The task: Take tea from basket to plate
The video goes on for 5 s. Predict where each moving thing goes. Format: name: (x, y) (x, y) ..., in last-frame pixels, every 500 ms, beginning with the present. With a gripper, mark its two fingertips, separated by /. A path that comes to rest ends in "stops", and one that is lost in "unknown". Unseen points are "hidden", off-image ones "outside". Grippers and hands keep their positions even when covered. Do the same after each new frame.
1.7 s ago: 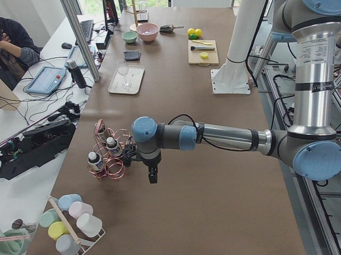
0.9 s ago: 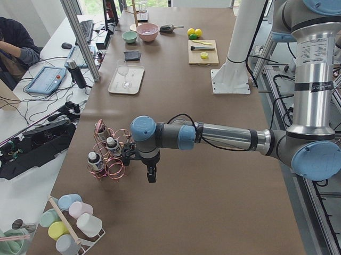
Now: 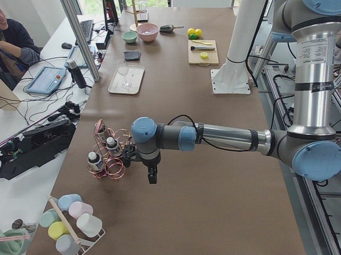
robot's left gripper: (154, 180)/(155, 162) (154, 180)/(155, 162) (153, 180)/(154, 162) (154, 182)/(155, 163) (154, 182)/(155, 163) (152, 181)/(154, 162) (152, 180)/(154, 162) (152, 180)/(154, 162) (150, 177)/(152, 158) (138, 164)/(145, 147) (120, 154)/(136, 142)

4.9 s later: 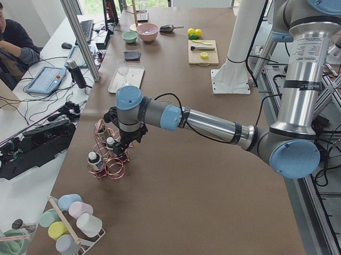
copper wire basket: (111, 152) (111, 152) (111, 152) (111, 152) (112, 152) (114, 151) (117, 151) (125, 138) (137, 116) (148, 98) (159, 82)
tea bottle: (104, 134) (104, 134) (104, 134) (104, 134) (105, 134) (107, 133) (110, 133) (118, 121) (130, 100) (142, 84) (155, 70)
tea bottle: (116, 149) (116, 149) (116, 149) (116, 149) (117, 149) (120, 148) (122, 147) (130, 133) (142, 112) (154, 95) (165, 80)
tea bottle: (97, 164) (97, 164) (97, 164) (97, 164) (98, 163) (99, 162) (101, 161) (109, 147) (122, 124) (135, 106) (148, 89)
robot's left gripper: (123, 154)/(138, 142) (103, 143)/(122, 136) (92, 126)/(113, 122) (90, 122)/(109, 123) (90, 127)/(108, 127) (95, 131)/(106, 131) (97, 129)/(102, 129) (103, 112)/(107, 112) (118, 86)/(122, 87) (134, 69)/(138, 69) (149, 53)/(153, 54)

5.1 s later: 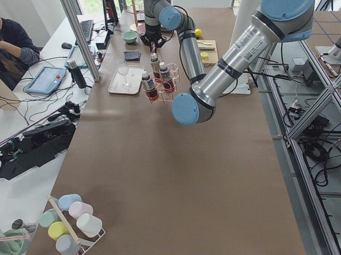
copper wire basket: (161, 80) (167, 76) (172, 72) (177, 68) (178, 69) (179, 70) stops
tea bottle: (157, 67) (162, 64) (166, 61) (171, 57) (172, 58) (173, 59) stops
tea bottle: (167, 78) (172, 73) (178, 69) (183, 65) (184, 66) (185, 67) stops
tea bottle: (150, 86) (157, 82) (164, 78) (171, 74) (172, 75) (173, 76) stops
robot's left gripper: (152, 52)/(156, 52) (168, 44)/(172, 44) (175, 42)/(178, 42) (176, 42)/(180, 41) (176, 43)/(180, 43) (177, 45)/(180, 44) (177, 46)/(180, 45) stops
robot's right gripper: (168, 3)/outside (165, 7)/(165, 3) (159, 13)/(158, 10) (154, 20)/(152, 17) (159, 25)/(157, 23) (167, 32)/(165, 29) (172, 41)/(170, 36) (174, 43)/(172, 39) (176, 44)/(173, 39) (179, 44)/(173, 39) (179, 46)/(173, 41)

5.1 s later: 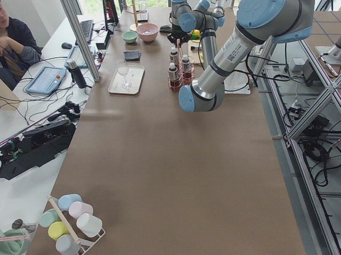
tea bottle: (174, 61) (174, 61) (174, 61) (174, 61) (174, 61) (174, 58) (175, 55) (177, 48) (169, 45) (157, 43) (146, 41)
robot's right gripper: (178, 45)/(172, 41) (173, 46)/(166, 42) (173, 47)/(166, 43) (174, 49)/(168, 45) (175, 50)/(168, 46) (173, 50)/(170, 48) (174, 45)/(171, 43) (177, 35)/(174, 33) (172, 18)/(169, 17) (159, 20)/(156, 18) (144, 27)/(142, 25)

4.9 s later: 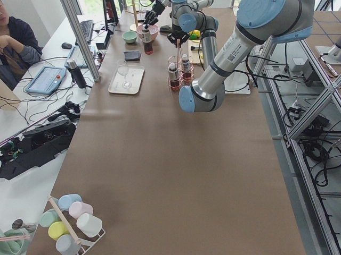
copper wire basket: (181, 71) (180, 71) (167, 73) (154, 80) (144, 98) (134, 115) (125, 129) (117, 143) (115, 147) stops
tea bottle: (147, 41) (138, 44) (131, 51) (127, 56) (127, 59) stops
tea bottle: (186, 69) (186, 69) (173, 69) (160, 76) (149, 95) (139, 112) (130, 125) (122, 138) (119, 143) (117, 146) (117, 146)
tea bottle: (174, 77) (174, 77) (161, 79) (147, 88) (134, 108) (121, 127) (111, 141) (102, 155) (99, 159) stops
robot's left gripper: (176, 47)/(180, 47) (176, 48)/(179, 47) (166, 45)/(169, 45) (152, 51)/(156, 51) (136, 68)/(141, 68) (120, 89)/(125, 89) (108, 105)/(113, 106) (97, 119)/(102, 119) (95, 126)/(100, 126) (94, 129)/(99, 129) (94, 130)/(99, 130)
robot's right gripper: (145, 27)/(143, 25) (136, 29)/(135, 27) (128, 37)/(127, 35) (123, 45)/(123, 42) (124, 48)/(123, 46) (125, 50)/(124, 45) (127, 49)/(125, 42) (137, 37)/(136, 30) (148, 26)/(149, 21) (160, 13)/(160, 7) (171, 4)/outside

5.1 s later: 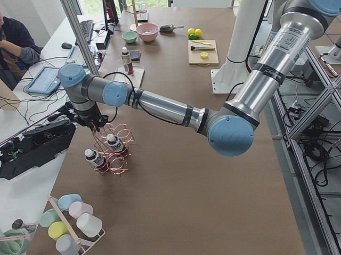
robot's left gripper: (94, 130)/(99, 130) (94, 129)/(99, 130) (94, 128)/(99, 129) (94, 129)/(99, 129) (94, 129)/(99, 129) (87, 127)/(105, 128) (93, 119)/(115, 116) (127, 143)/(141, 128) (152, 171)/(156, 152) (158, 187)/(163, 168) (160, 189)/(163, 170)

